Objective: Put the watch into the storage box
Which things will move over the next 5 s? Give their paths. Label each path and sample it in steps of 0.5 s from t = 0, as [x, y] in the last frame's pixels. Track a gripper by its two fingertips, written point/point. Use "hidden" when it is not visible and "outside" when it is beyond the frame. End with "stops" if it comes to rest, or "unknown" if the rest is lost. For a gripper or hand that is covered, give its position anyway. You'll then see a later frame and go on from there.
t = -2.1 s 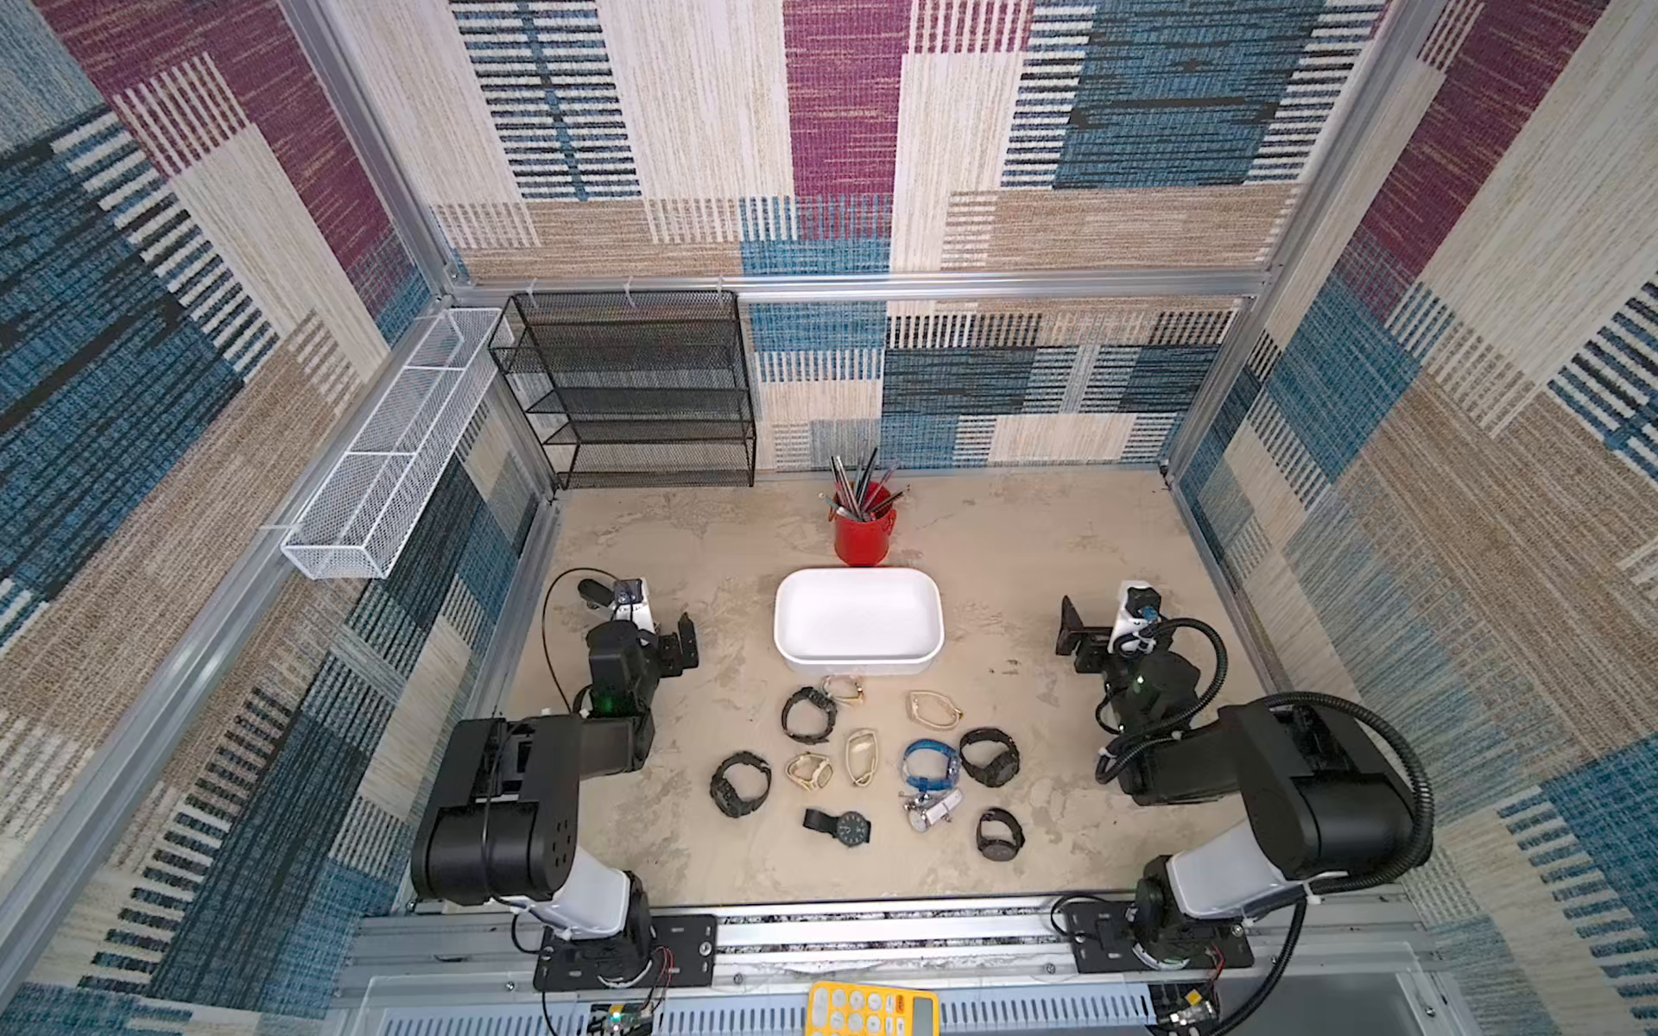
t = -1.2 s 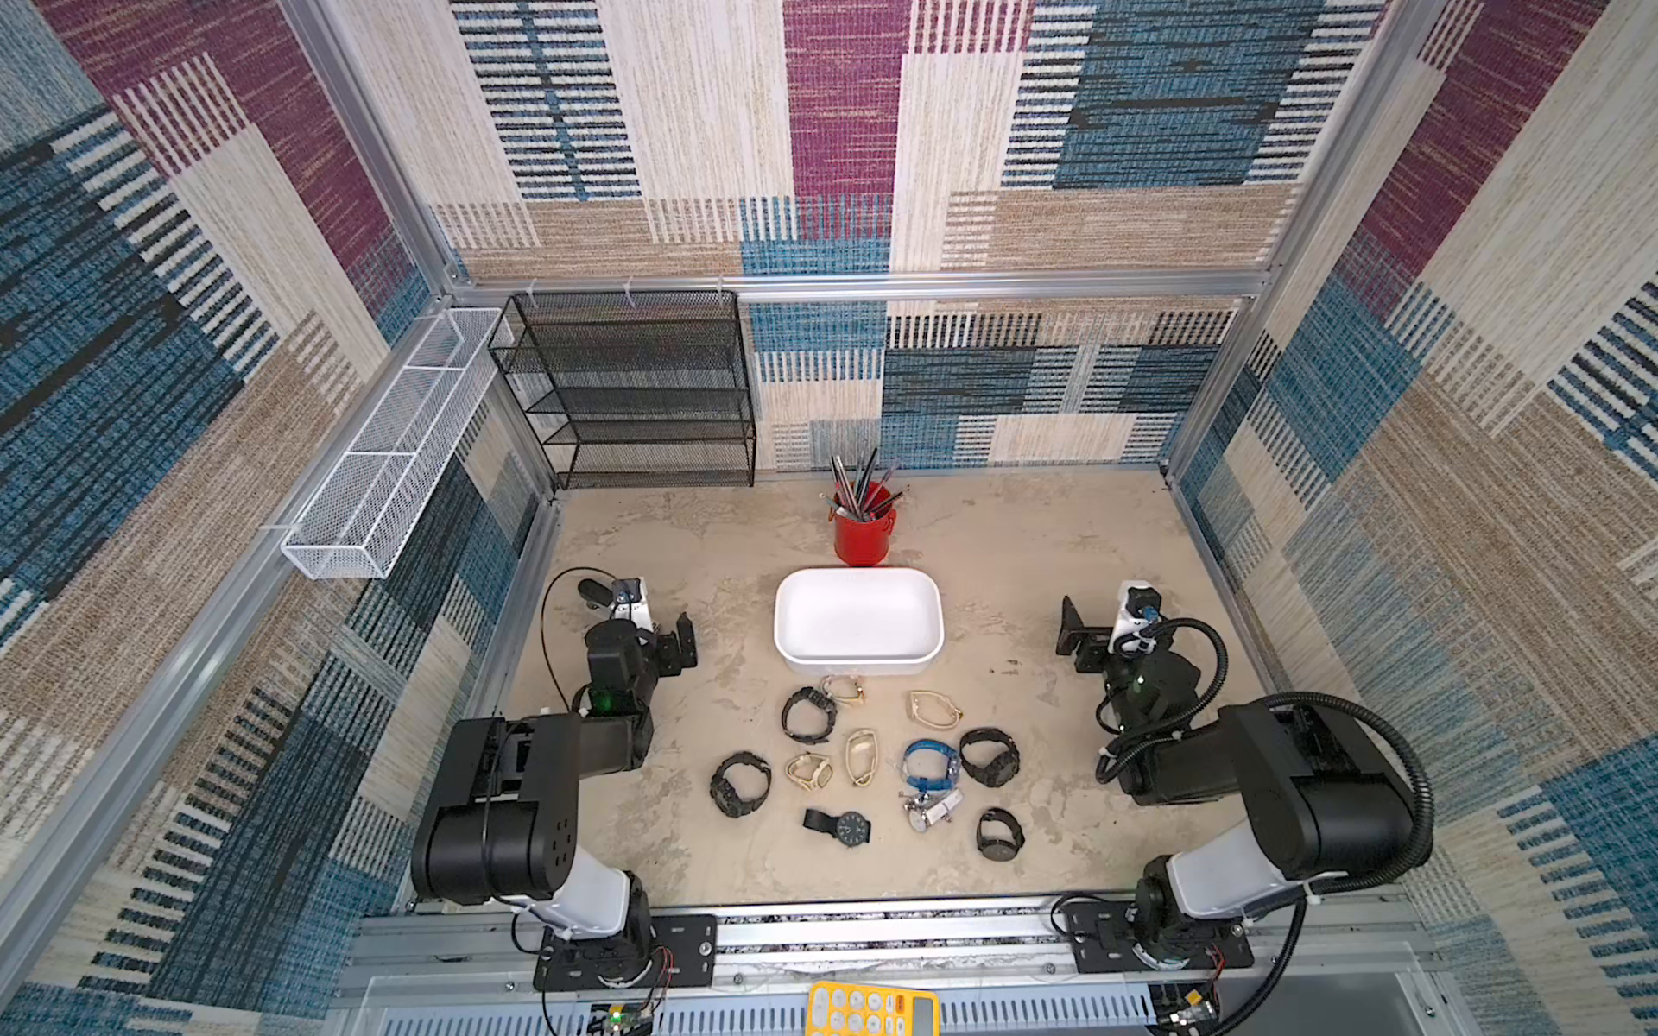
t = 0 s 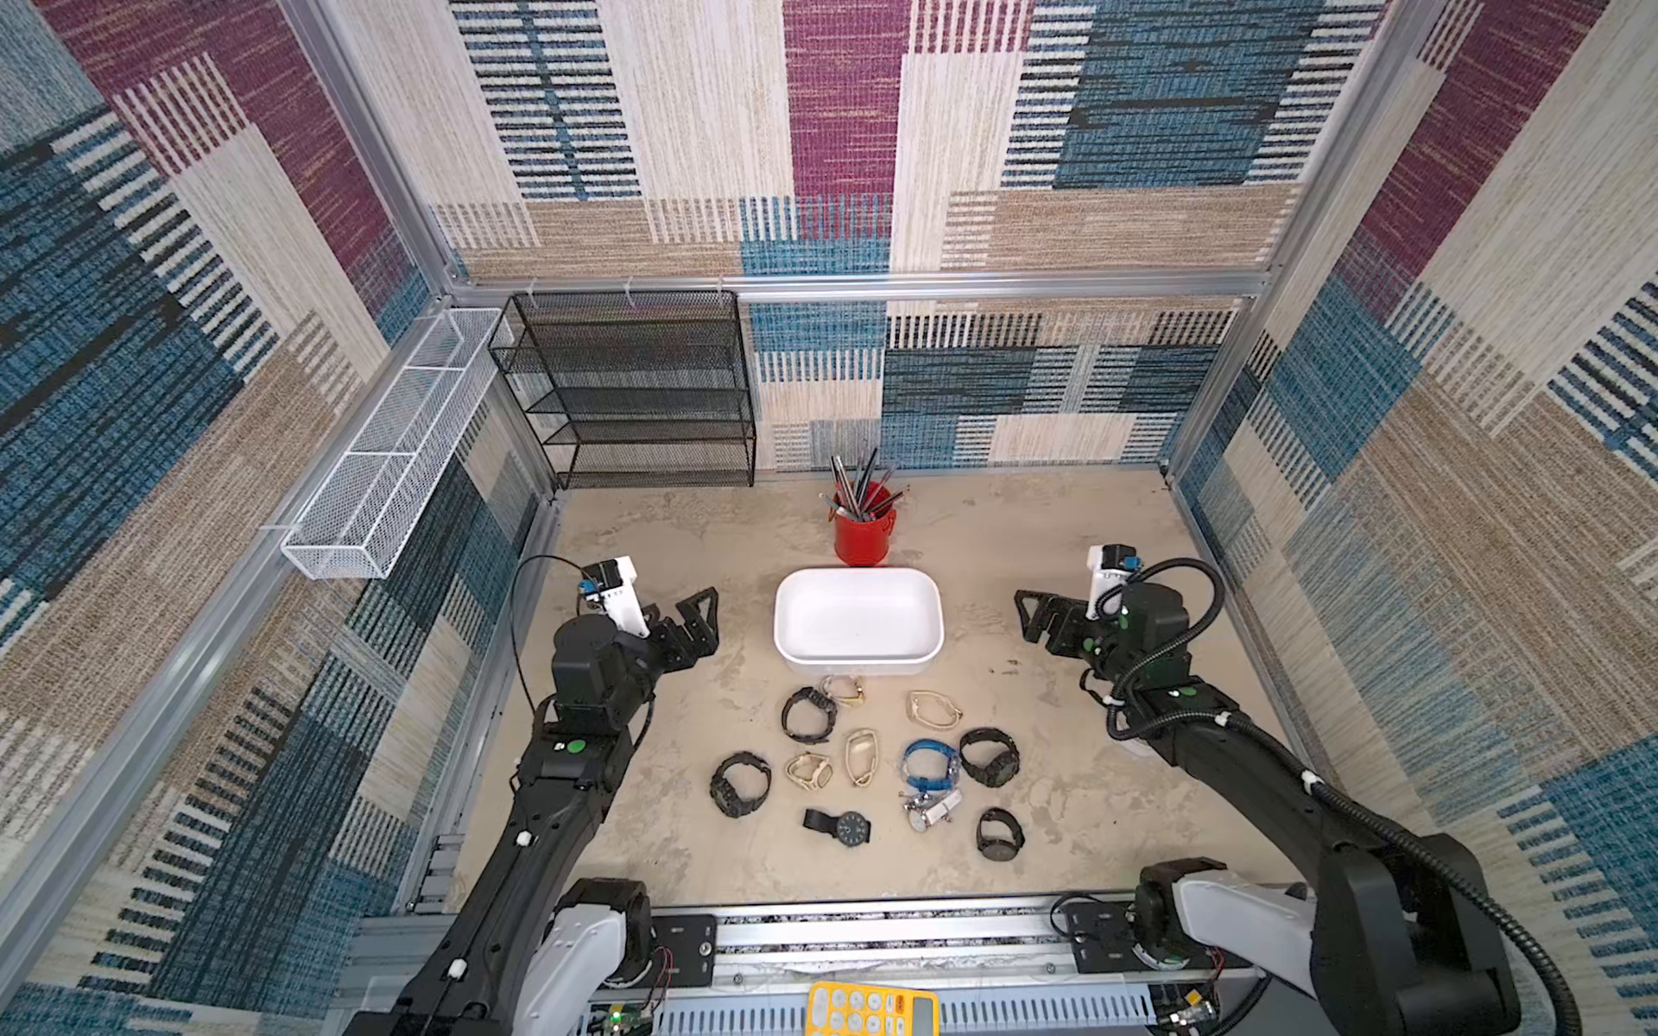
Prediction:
beige watch: [933, 707] [933, 707] [933, 707] [933, 707] [935, 707] [941, 684] [929, 653] [892, 628] [850, 613] [821, 619] [823, 616]
robot's left gripper: [658, 607]/[714, 592] [741, 658]/[795, 659] [775, 670]/[827, 683] [783, 671]/[835, 687] [782, 671]/[834, 686] [779, 671]/[831, 686] [777, 663]/[829, 679] [749, 661]/[805, 674] [734, 666]/[793, 676] [725, 680]/[784, 689] [719, 682]/[779, 689]
robot's right gripper: [1018, 595]/[1069, 604] [951, 669]/[991, 665] [944, 707]/[974, 700] [943, 713]/[960, 709] [949, 709]/[952, 708] [956, 680]/[958, 679] [954, 645]/[956, 645] [905, 611]/[908, 610] [862, 599]/[865, 598] [836, 607]/[838, 607] [825, 605]/[847, 598]

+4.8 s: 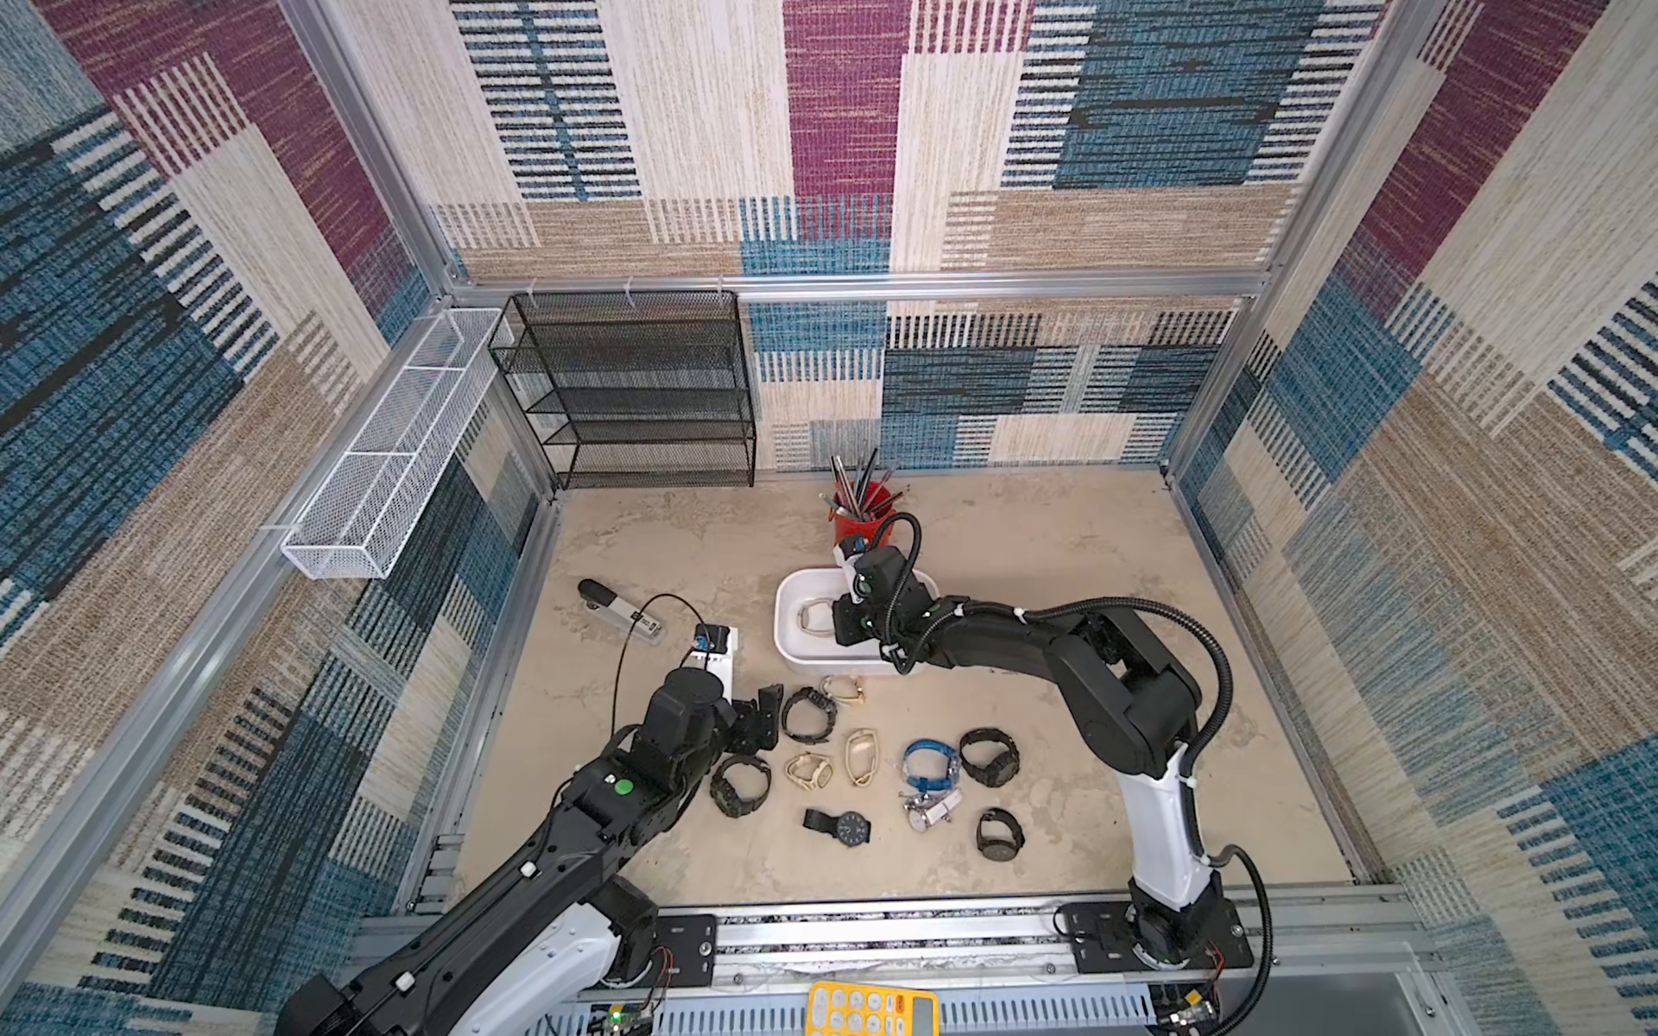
black watch: [808, 715] [808, 715] [808, 715] [808, 715] [809, 712] [815, 699] [820, 676] [848, 641] [886, 624] [904, 620] [907, 617]
robot's left gripper: [721, 682]/[781, 689] [719, 683]/[780, 690] [738, 696]/[792, 704] [764, 713]/[802, 720] [784, 717]/[799, 720] [791, 714]/[794, 715] [792, 676]/[794, 676] [821, 636]/[824, 637] [866, 616]/[869, 617] [884, 614]/[886, 615] [887, 615]/[889, 616]
robot's right gripper: [834, 608]/[836, 608] [827, 590]/[873, 578] [871, 621]/[923, 594] [878, 614]/[930, 587] [885, 609]/[938, 583] [885, 609]/[940, 584] [884, 609]/[938, 584] [891, 604]/[946, 582] [910, 617]/[966, 600] [917, 622]/[974, 605] [919, 624]/[977, 608]

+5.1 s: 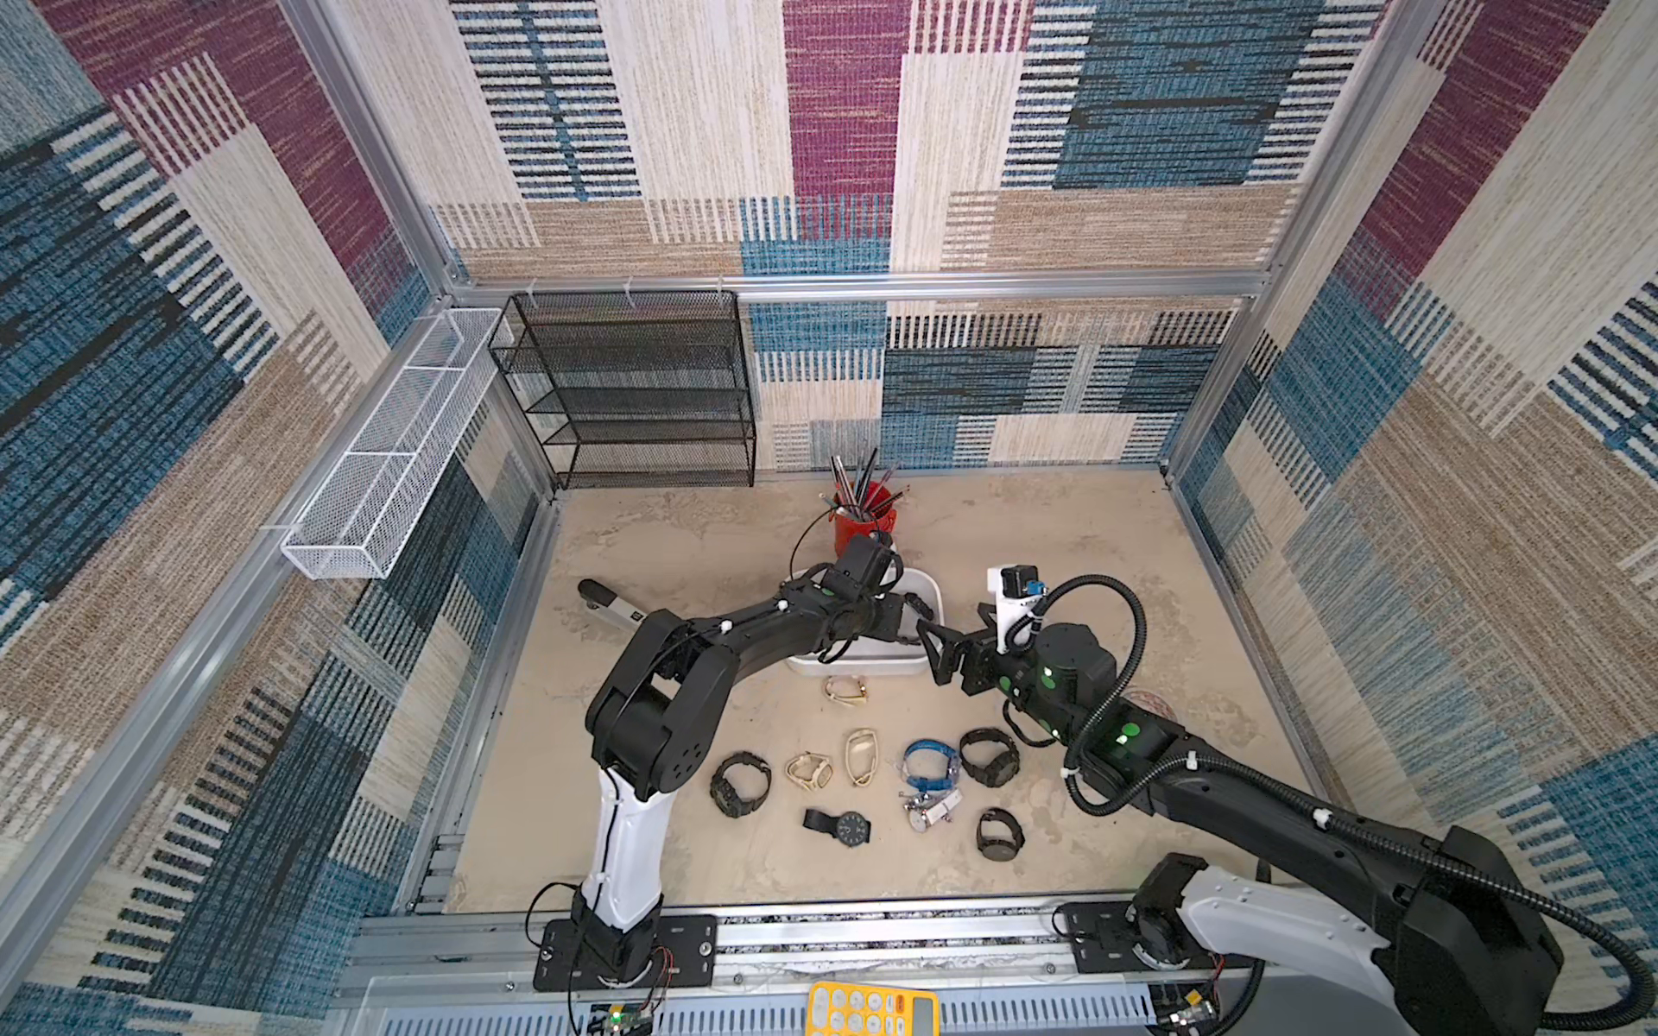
robot's left gripper: [887, 613]/[889, 613] [877, 608]/[891, 612] [840, 604]/[895, 617] [774, 635]/[835, 643] [692, 686]/[760, 681] [669, 698]/[739, 689] [669, 699]/[739, 690] [679, 700]/[749, 696] [703, 695]/[770, 698] [717, 683]/[783, 688] [718, 682]/[784, 687]
robot's right gripper: [919, 624]/[977, 608] [919, 624]/[976, 609] [914, 610]/[971, 594] [890, 616]/[947, 599] [852, 653]/[891, 637] [818, 698]/[849, 682] [821, 699]/[844, 686] [824, 695]/[830, 692] [821, 670]/[824, 669] [830, 627]/[832, 625] [845, 608]/[847, 607]

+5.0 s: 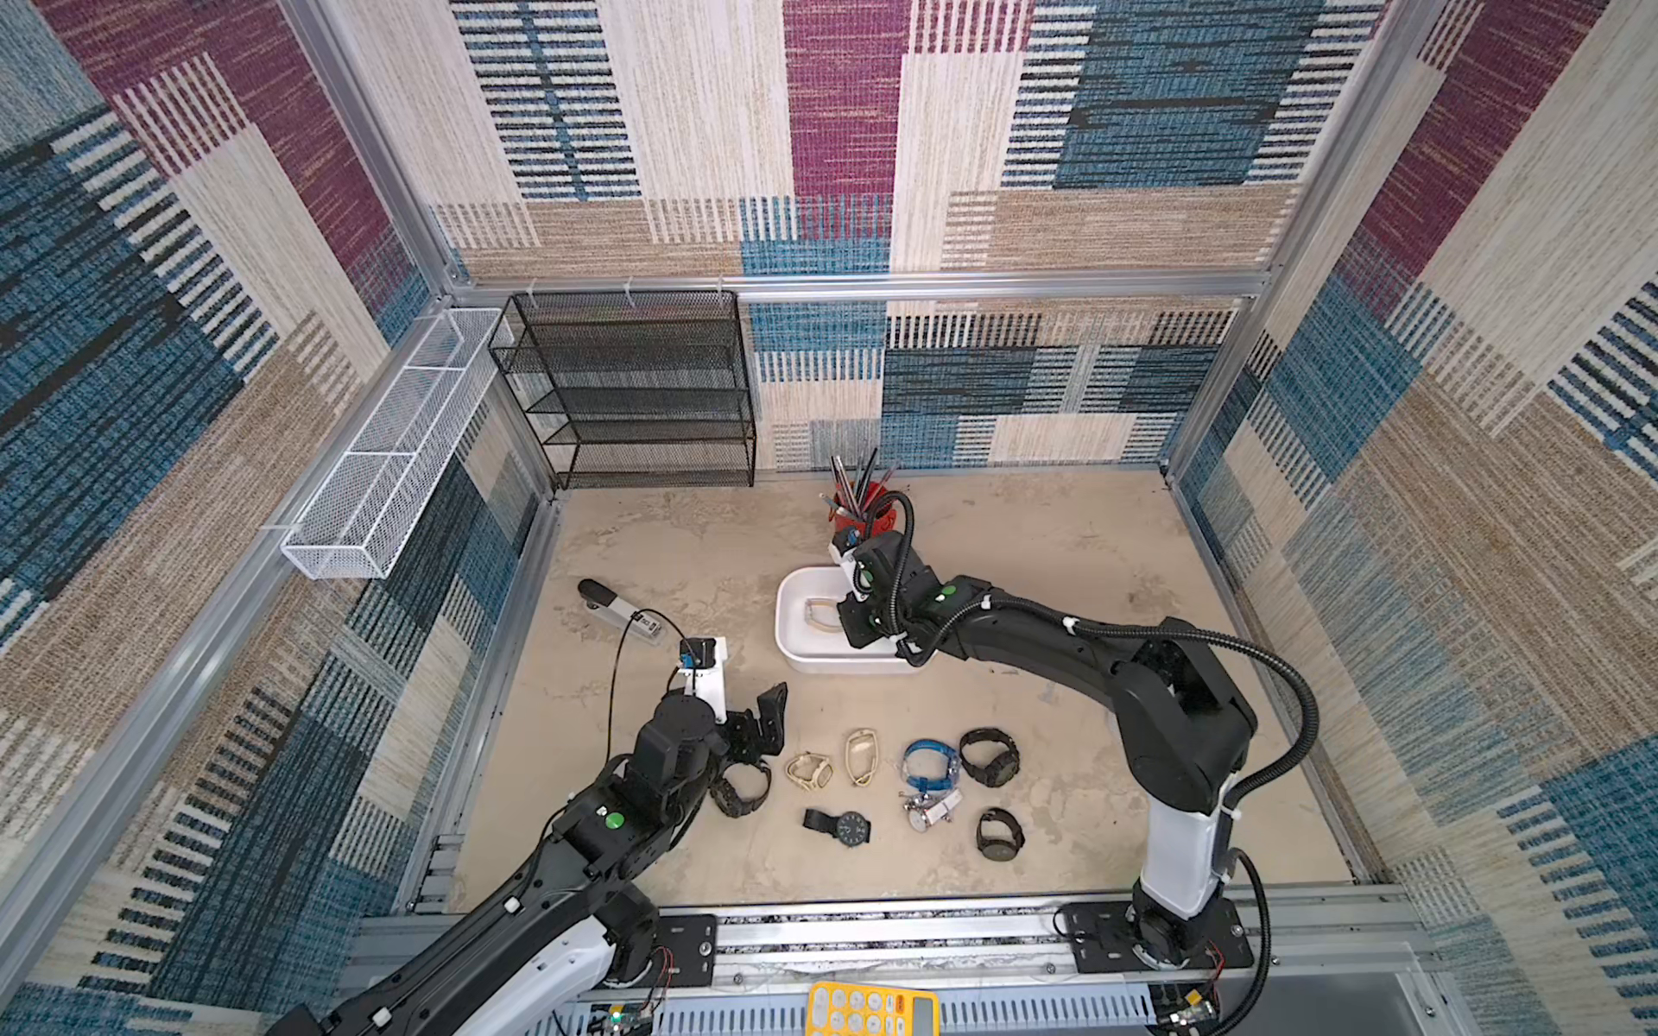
robot's left gripper: [718, 682]/[784, 687] [714, 685]/[779, 689] [711, 686]/[777, 689] [712, 687]/[778, 688] [712, 692]/[769, 684] [723, 755]/[765, 747] [740, 762]/[774, 755] [756, 772]/[781, 766] [770, 765]/[772, 764] [790, 704]/[794, 704] [828, 637]/[832, 637]
robot's right gripper: [845, 608]/[847, 607] [841, 610]/[844, 609] [829, 611]/[848, 601] [833, 617]/[884, 590] [861, 626]/[912, 596] [860, 625]/[911, 595] [859, 624]/[910, 594] [859, 624]/[911, 594] [862, 624]/[914, 594] [866, 645]/[916, 617] [873, 652]/[923, 624]

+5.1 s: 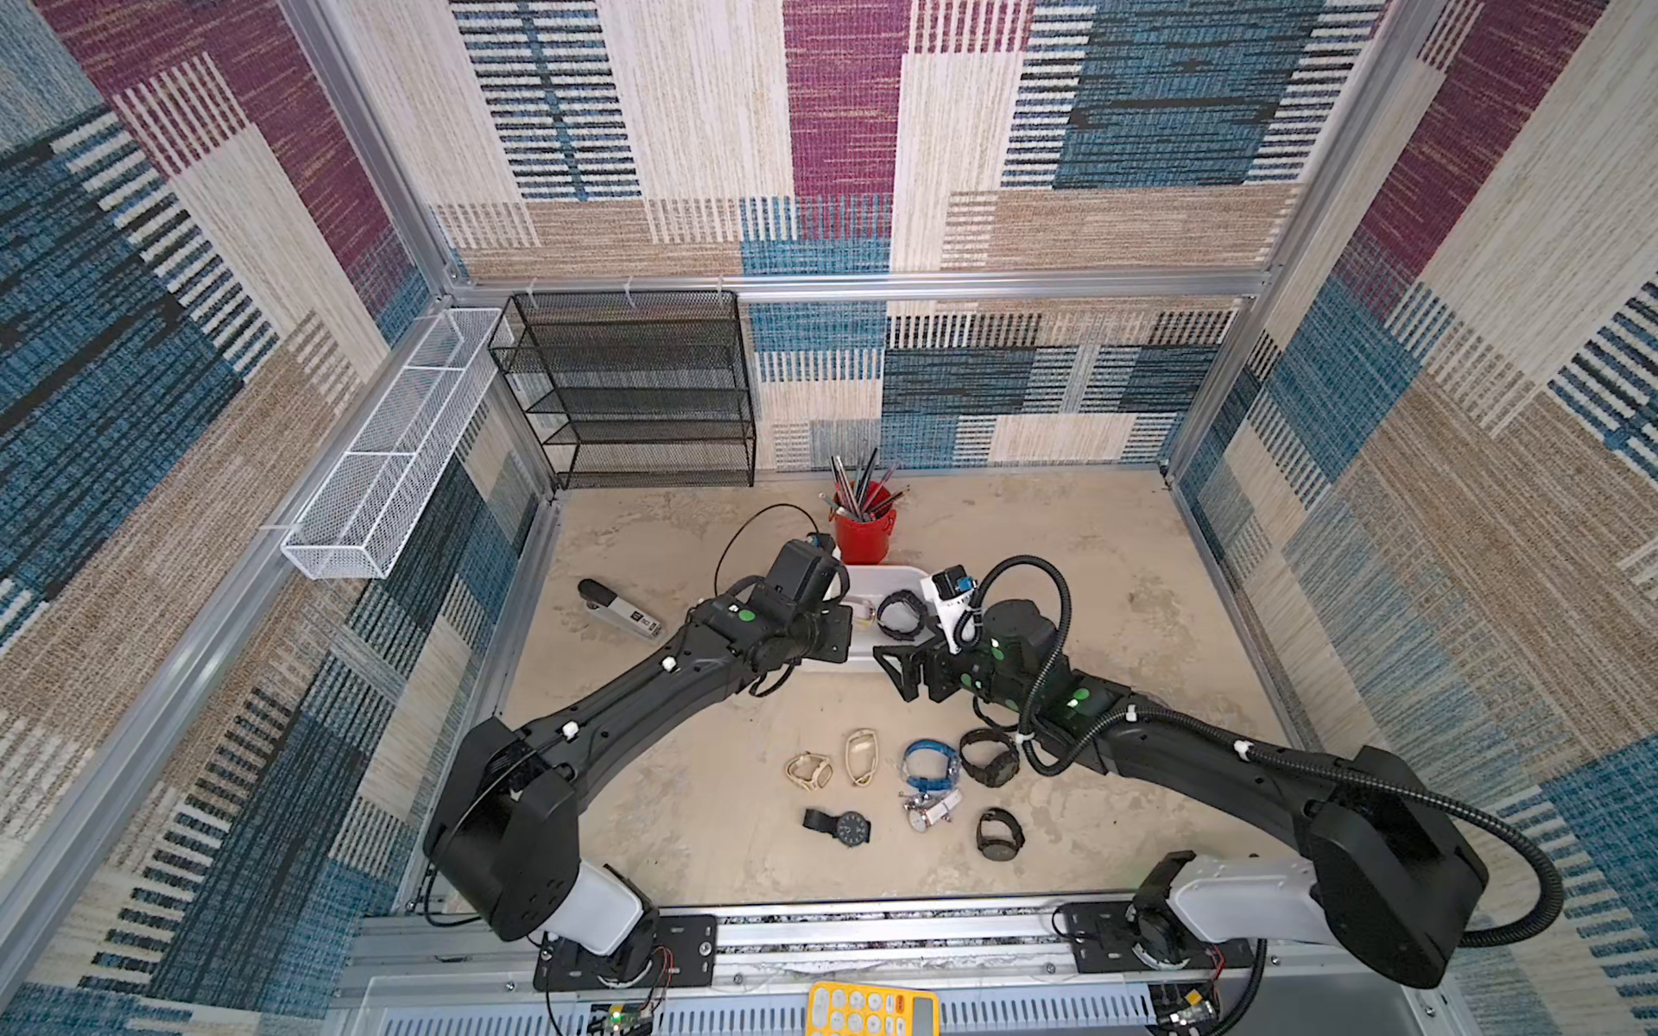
robot's left gripper: [834, 627]/[839, 628] [853, 614]/[857, 615] [847, 621]/[851, 621] [828, 604]/[871, 610] [810, 626]/[866, 634] [786, 650]/[842, 663] [783, 664]/[838, 680] stops
robot's right gripper: [875, 652]/[924, 624] [882, 653]/[933, 628] [888, 645]/[940, 621] [889, 634]/[941, 610] [893, 632]/[947, 609] [913, 656]/[971, 643] [928, 718]/[968, 712] [951, 744]/[979, 741] [959, 742]/[977, 740] [958, 729]/[962, 728] [941, 691]/[944, 690]

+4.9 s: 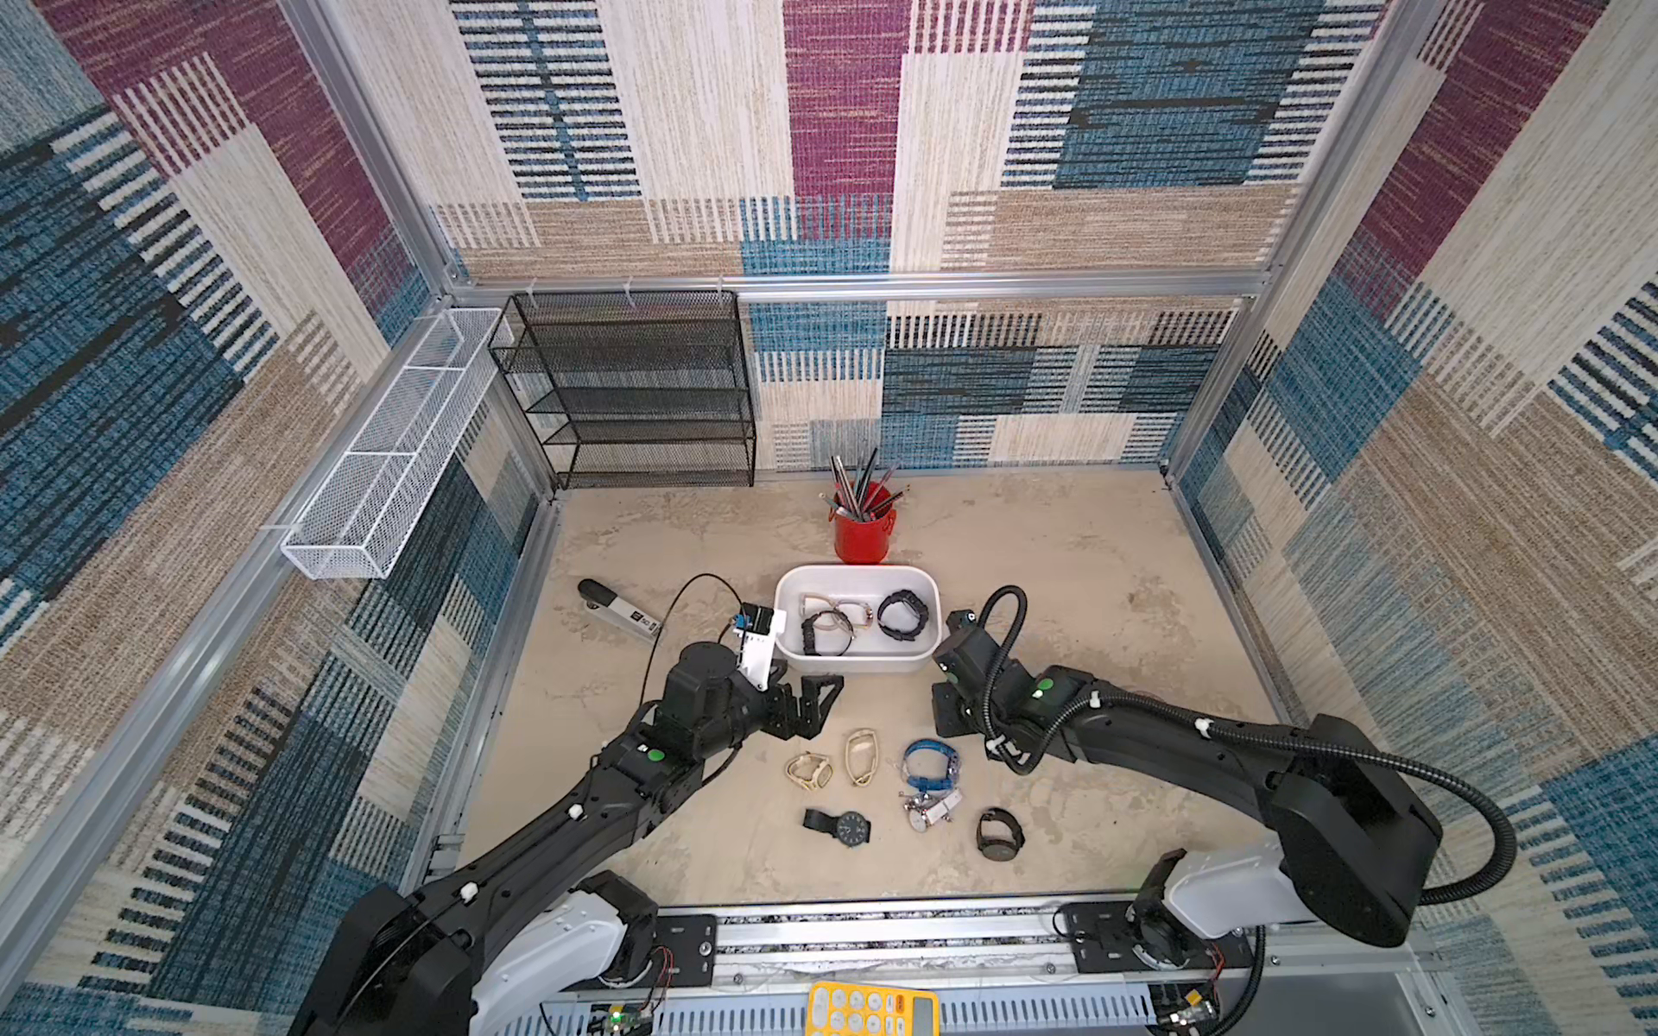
robot's left gripper: [788, 664]/[841, 682] [789, 671]/[842, 685] [786, 673]/[839, 685] [777, 673]/[832, 683] [771, 673]/[827, 682] [768, 676]/[825, 682] [770, 676]/[826, 680] [749, 720]/[792, 722] [754, 757]/[789, 758] [775, 765]/[801, 767] [800, 764]/[809, 765]
robot's right gripper: [946, 700]/[949, 700] [913, 648]/[915, 648] [872, 617]/[875, 616] [856, 619]/[858, 618] [847, 625]/[862, 618] [846, 620]/[896, 599] [863, 631]/[916, 605] stops

